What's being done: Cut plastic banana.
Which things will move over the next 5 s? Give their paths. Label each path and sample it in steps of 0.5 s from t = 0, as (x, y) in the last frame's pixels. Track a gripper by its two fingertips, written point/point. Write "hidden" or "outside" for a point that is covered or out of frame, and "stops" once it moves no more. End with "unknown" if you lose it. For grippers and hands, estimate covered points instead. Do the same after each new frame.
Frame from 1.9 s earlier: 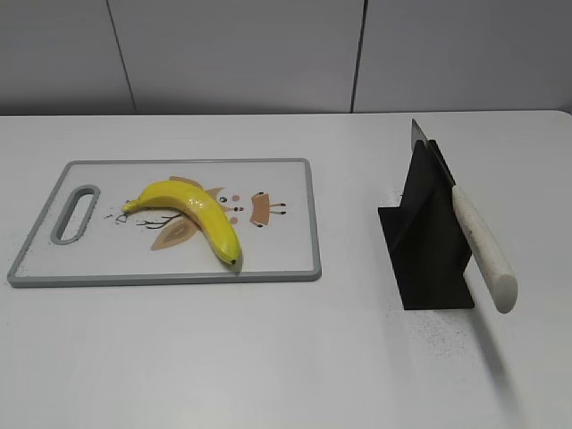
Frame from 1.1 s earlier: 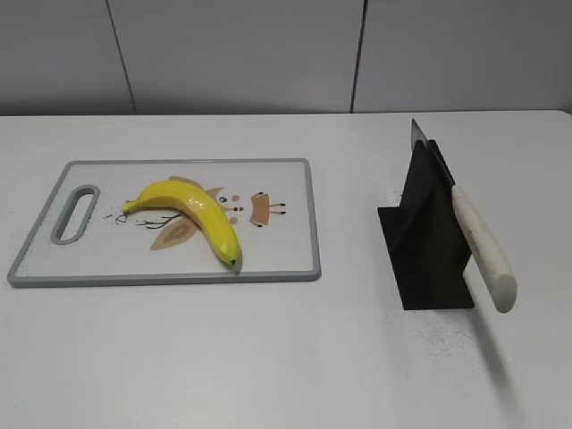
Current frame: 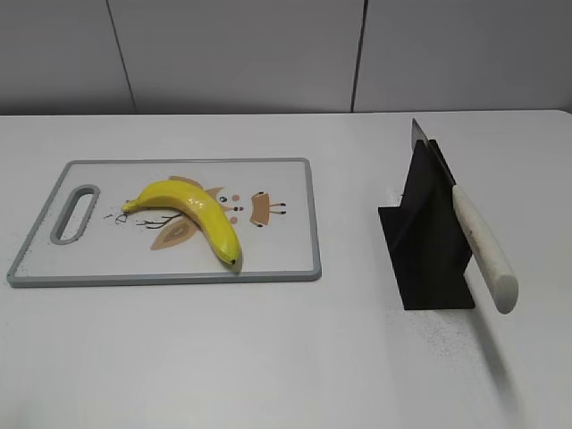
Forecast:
white-handled kitchen knife: (463, 214) (463, 214) (463, 214) (464, 214) (485, 127) (507, 36) (455, 34) (349, 61) (245, 90) (237, 92) (235, 113)
robot's left gripper: outside outside outside outside outside outside outside outside/(14, 30) (127, 23)/(122, 68) (148, 75)/(143, 107) (147, 113)/(147, 114)
robot's right gripper: outside (497, 193)/(549, 180) (455, 268)/(503, 261) (470, 276)/(489, 275) (485, 237)/(505, 237) (535, 106)/(558, 106) (533, 40)/(551, 33) (409, 107)/(415, 97) (344, 105)/(343, 94) (328, 108)/(327, 98) (321, 122)/(320, 112)

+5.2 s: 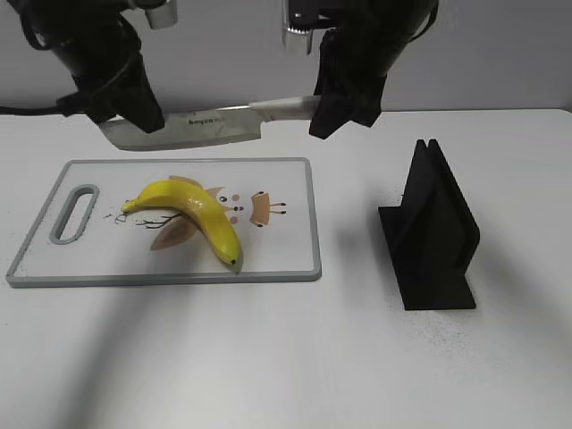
white-handled kitchen knife: (234, 122) (234, 184) (230, 168) (228, 126) (242, 101) (283, 57) (357, 17) (428, 39) (469, 105) (483, 140) (488, 144)
robot's left gripper: (152, 116)/(152, 116) (173, 182)/(173, 183) (164, 161)/(164, 162) (144, 115)/(144, 116) (136, 36)/(156, 79) outside outside outside outside outside outside
robot's right gripper: (317, 128)/(317, 118) (314, 206)/(314, 198) (312, 181)/(312, 172) (316, 133)/(315, 124) (319, 127)/(318, 118) (335, 91)/(341, 82) (388, 21)/(401, 16) (443, 71)/(460, 68) (486, 155)/(505, 153) (500, 211)/(519, 210) (500, 212)/(520, 213)

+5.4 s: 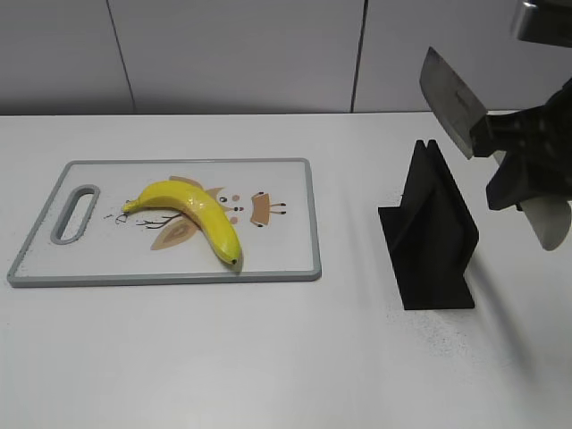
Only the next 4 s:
white-handled kitchen knife: (492, 147) (488, 161) (480, 187) (473, 209) (469, 215) (466, 220) stops
robot's right gripper: (499, 195)/(519, 197) (505, 196)/(525, 198) (490, 212)/(509, 213) (483, 251)/(501, 252) (453, 251)/(519, 256) (531, 220)/outside outside outside outside

